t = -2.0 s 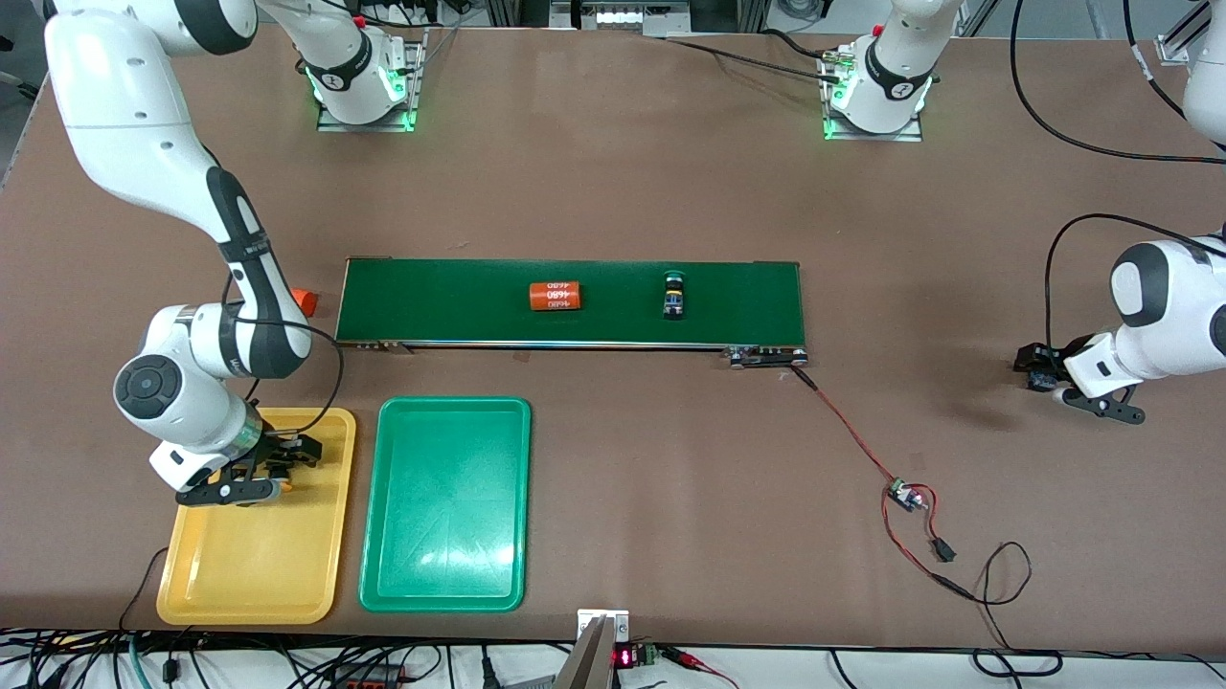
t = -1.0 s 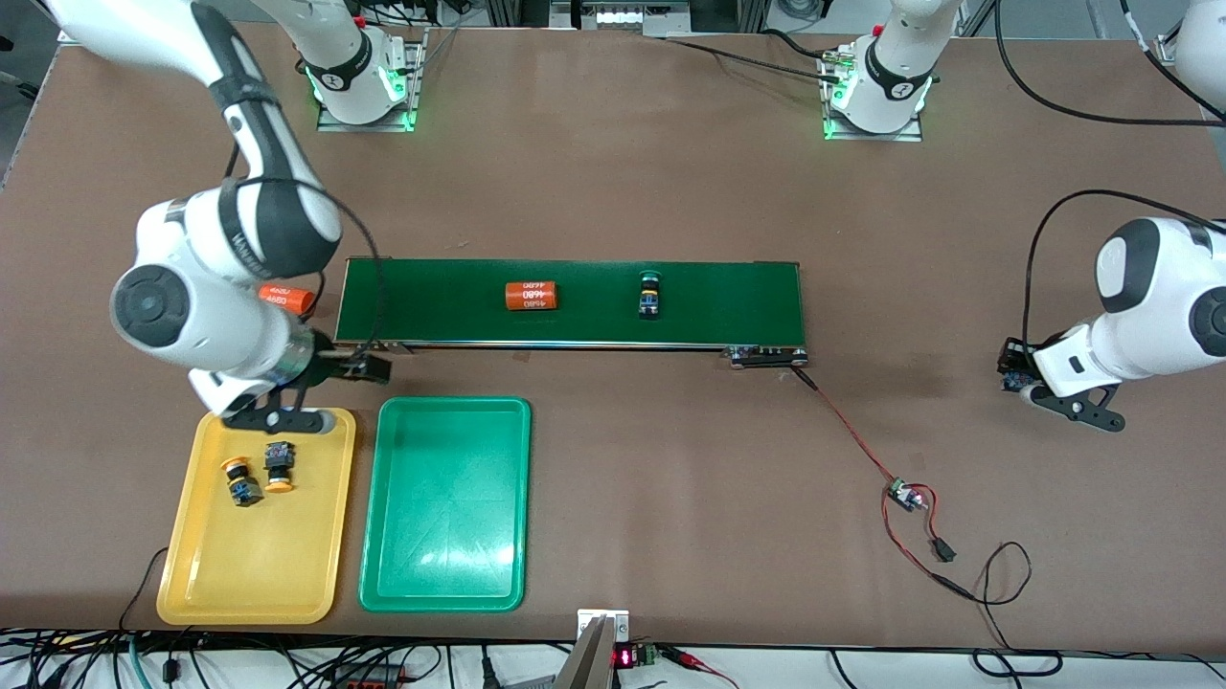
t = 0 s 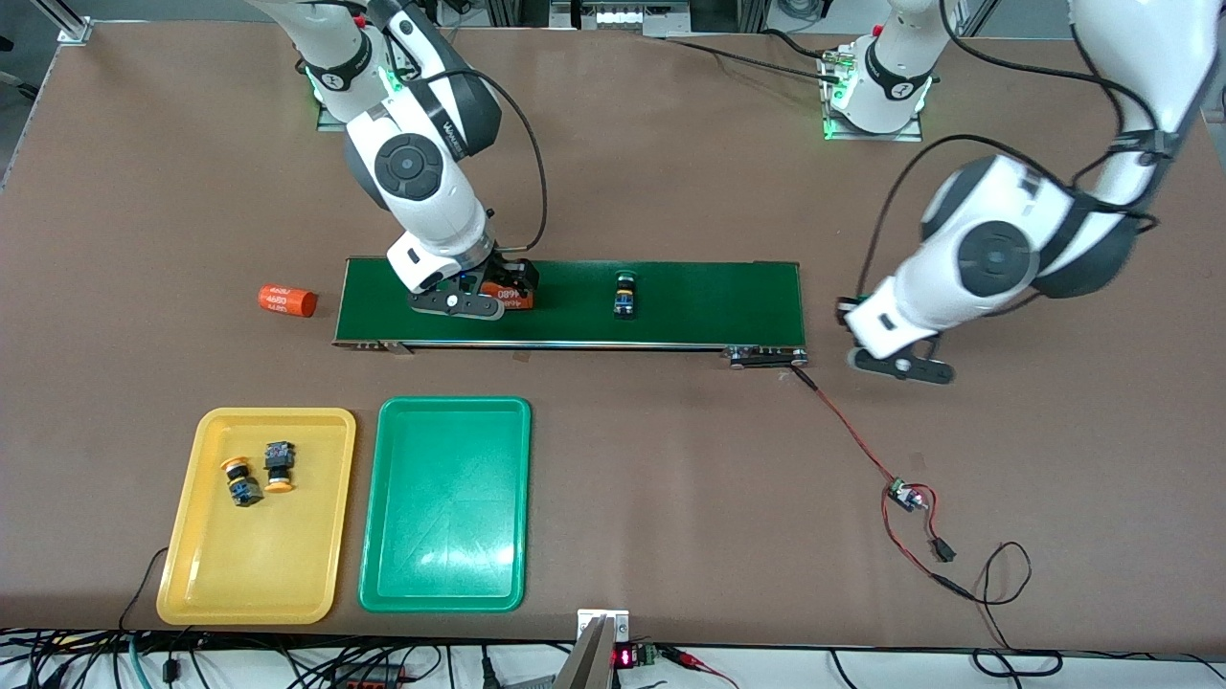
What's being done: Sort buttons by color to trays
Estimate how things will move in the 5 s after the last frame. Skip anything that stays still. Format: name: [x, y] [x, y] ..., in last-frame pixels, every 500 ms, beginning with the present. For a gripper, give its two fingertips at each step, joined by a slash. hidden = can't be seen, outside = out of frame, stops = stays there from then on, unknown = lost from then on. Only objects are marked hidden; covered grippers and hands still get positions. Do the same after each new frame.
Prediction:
green push button with black body: [625, 297] [612, 297] [600, 296] [589, 295] [576, 295] [564, 295] [552, 295] [540, 295] [528, 295] [515, 295] [506, 295]
green push button with black body: [847, 314] hidden hidden hidden hidden hidden hidden [695, 310] [683, 310] [672, 310] [660, 310]
orange cylinder with white print: [506, 295] [494, 295] [483, 295] [473, 295] hidden hidden hidden [422, 295] [409, 295] [399, 294] [388, 293]
robot's left gripper: [849, 325]/[874, 330] [761, 302]/[784, 306] [724, 299]/[746, 303] [725, 309]/[747, 313] [719, 313]/[740, 316] [699, 314]/[750, 323] [726, 335]/[786, 341] [787, 366]/[851, 365] [914, 365]/[985, 362] [1049, 343]/[1126, 339] [1061, 325]/[1139, 323]

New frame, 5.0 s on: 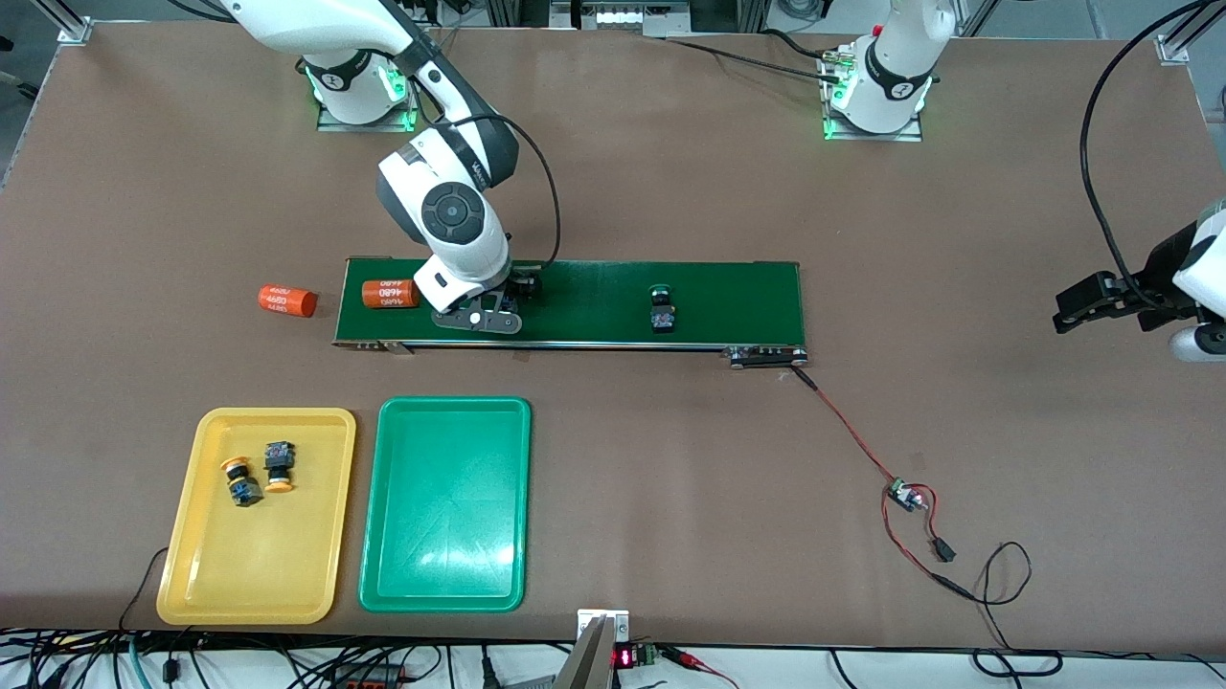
green push button with black body: [506, 295] hidden hidden hidden [397, 424] [417, 469] [437, 485] stops
green push button with black body: [661, 310] [650, 310] [638, 310] [625, 310] [614, 310] [602, 308] [590, 308] [579, 308] [566, 308] [555, 308] [545, 308]
orange cylinder with white print: [389, 293] [378, 293] [364, 293] hidden [347, 293] hidden [308, 335] hidden hidden hidden [316, 346]
robot's left gripper: [1059, 326]/[1138, 324] [1070, 319]/[1149, 316] [1056, 307]/[1134, 304] [1063, 296]/[1141, 291] [1062, 274]/[1141, 269] stops
robot's right gripper: [473, 294]/[522, 299] [484, 300]/[503, 302] [457, 309]/[475, 311] [414, 346]/[435, 347] [395, 430]/[416, 428] [424, 488]/[443, 483] [428, 499]/[446, 493] [411, 498]/[459, 483] [392, 455]/[446, 443] [408, 384]/[466, 380] [438, 352]/[492, 360]

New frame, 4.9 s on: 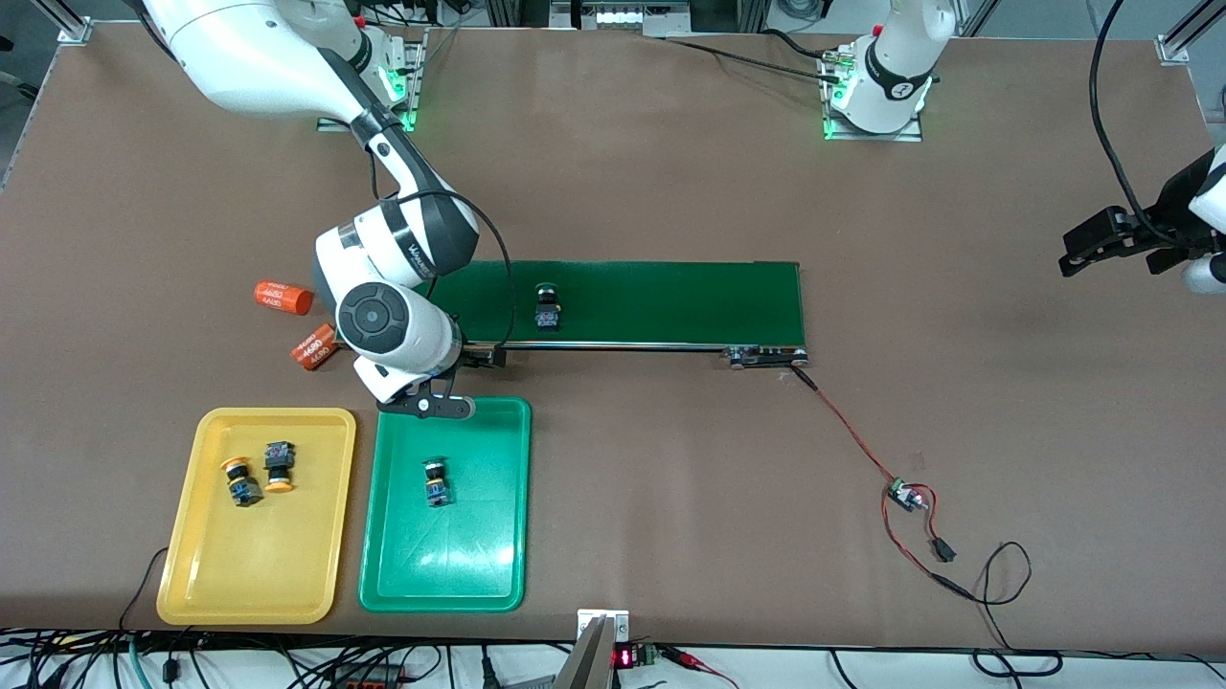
green push button with black body: [548, 308] [535, 306] [523, 306] [511, 306] [499, 306] [487, 304] [472, 302] [455, 312] [474, 391] [477, 459] [471, 490]
robot's right gripper: [434, 358]/[489, 363] [440, 333]/[493, 343] [447, 307]/[499, 314] [463, 302]/[513, 306] [462, 298]/[512, 303] [464, 297]/[507, 300] [469, 304]/[487, 305] [445, 309]/[466, 310] [484, 382]/[505, 379] [461, 457]/[481, 452] [464, 486]/[483, 481]

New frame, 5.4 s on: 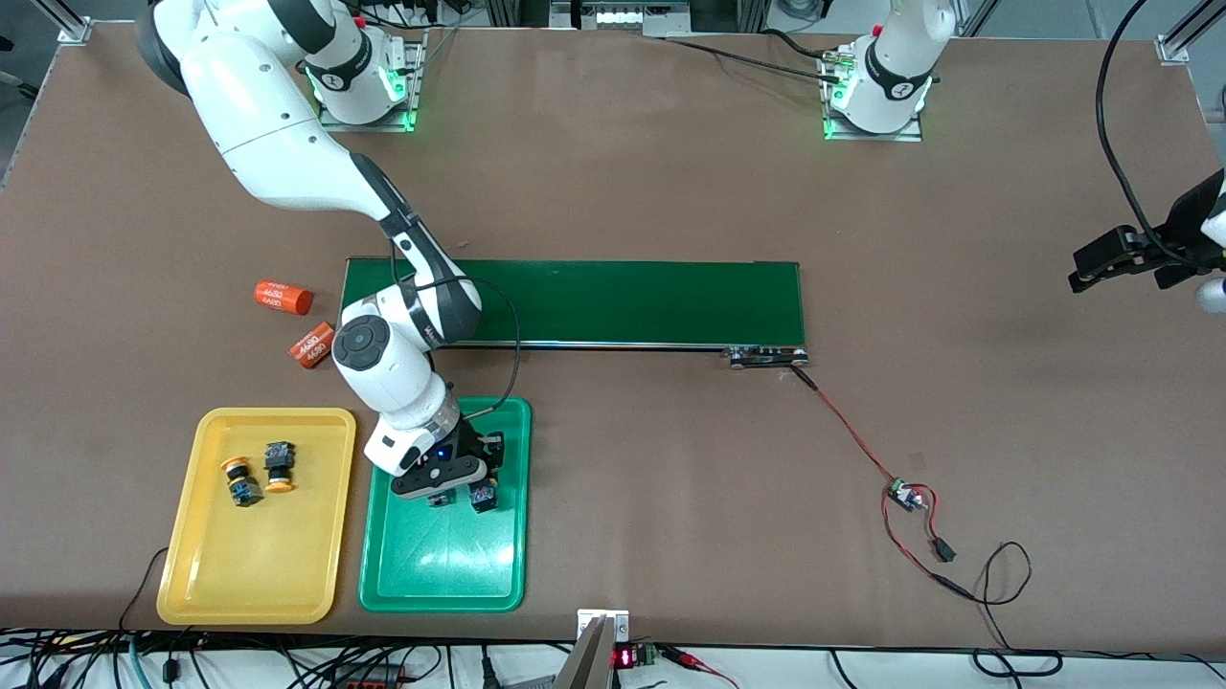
robot's left gripper: [1074, 285]/[1154, 282] [1072, 288]/[1151, 285] [1070, 288]/[1149, 285] [1070, 283]/[1150, 281] [1072, 274]/[1153, 272] [1069, 273]/[1150, 272] [1060, 260]/[1141, 260] stops
robot's right gripper: [473, 485]/[492, 480] [455, 489]/[503, 475] [433, 479]/[486, 465] [357, 413]/[418, 403] [261, 336]/[330, 334] [132, 269]/[206, 273] [84, 233]/[159, 238] [68, 229]/[143, 232] [73, 218]/[147, 222] stops

